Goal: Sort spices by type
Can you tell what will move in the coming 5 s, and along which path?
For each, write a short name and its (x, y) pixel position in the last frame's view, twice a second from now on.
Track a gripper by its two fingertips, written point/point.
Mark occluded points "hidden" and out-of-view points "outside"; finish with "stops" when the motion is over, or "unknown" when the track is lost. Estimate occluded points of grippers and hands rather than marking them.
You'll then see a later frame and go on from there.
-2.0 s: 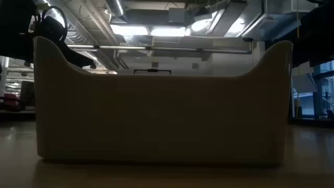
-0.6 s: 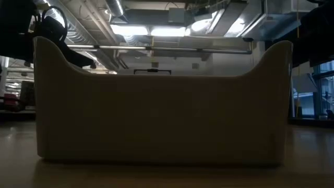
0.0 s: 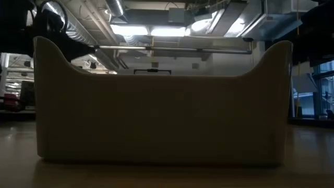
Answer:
robot's left gripper: (95, 50)/(95, 49) (91, 16)/(91, 16) (108, 29)/(108, 29) (111, 52)/(111, 52) (106, 65)/(106, 65) (92, 66)/(99, 67) (89, 72)/(95, 74) (87, 86)/(91, 89) (83, 86)/(88, 90) (85, 89)/(90, 93) (85, 93)/(90, 97)
robot's right gripper: (274, 43)/(274, 43) (264, 29)/(264, 29) (260, 37)/(260, 37) (261, 45)/(261, 45) (260, 44)/(260, 44) (260, 45)/(260, 45) (260, 46)/(260, 46) stops

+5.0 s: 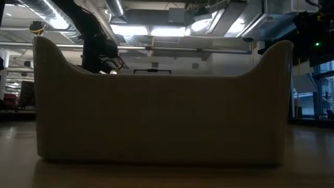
yellowish spice bottle: hidden hidden hidden hidden hidden hidden hidden hidden (123, 68) (142, 78) hidden
robot's left gripper: (85, 93)/(90, 97) (90, 89)/(95, 92) (97, 79)/(101, 81) (90, 79)/(97, 82) (84, 90)/(90, 94) (82, 97)/(90, 101) (84, 99)/(89, 102) (93, 88)/(98, 90) (121, 62)/(128, 62) (143, 74)/(150, 74) (147, 98)/(154, 100)

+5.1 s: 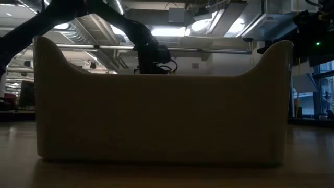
robot's left gripper: (147, 100)/(153, 101) (146, 100)/(154, 102) (148, 91)/(156, 92) (136, 69)/(145, 70) (115, 51)/(125, 55) (93, 57)/(104, 64) (83, 71)/(94, 80) (77, 78)/(87, 87) (73, 86)/(83, 96) (75, 87)/(85, 97) (75, 91)/(83, 101)

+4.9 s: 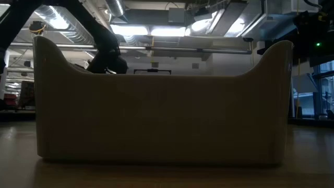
robot's left gripper: (74, 91)/(82, 101) (79, 91)/(87, 101) (83, 87)/(89, 96) (92, 76)/(99, 84) (93, 80)/(101, 83) (83, 86)/(91, 90) (77, 91)/(83, 96) (82, 91)/(88, 96) (85, 86)/(90, 91) (83, 97)/(88, 101) (85, 100)/(88, 102)

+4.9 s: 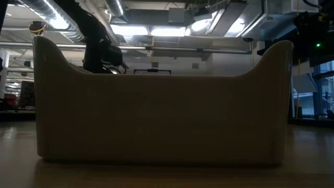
reddish spice bottle with pale label: hidden hidden hidden (148, 54) (156, 79) hidden hidden hidden hidden hidden hidden
robot's left gripper: (85, 100)/(88, 102) (94, 96)/(97, 98) (117, 73)/(120, 74) (141, 52)/(143, 50) (149, 74)/(151, 74) (148, 94)/(150, 96) (150, 92)/(153, 94) (143, 68)/(147, 66) (128, 50)/(130, 48) (125, 66)/(127, 64) (130, 69)/(133, 66)
robot's right gripper: (259, 49)/(259, 49) (259, 49)/(259, 49) (259, 49)/(259, 49) (258, 48)/(258, 48) (258, 48)/(258, 48) (258, 47)/(258, 47) (258, 48)/(258, 48) (258, 48)/(258, 48) (258, 40)/(258, 40) (255, 35)/(257, 36) (243, 50)/(249, 47)

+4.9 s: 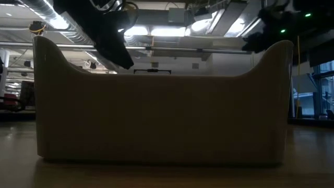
robot's left gripper: (129, 67)/(133, 65) (126, 74)/(128, 74) (128, 73)/(128, 74) (129, 72)/(126, 76) stops
robot's right gripper: (244, 46)/(250, 43) (238, 69)/(246, 65) (250, 80)/(257, 76) (246, 88)/(254, 86) (245, 94)/(253, 91) (242, 89)/(251, 87) (244, 87)/(253, 85) (248, 89)/(257, 87) stops

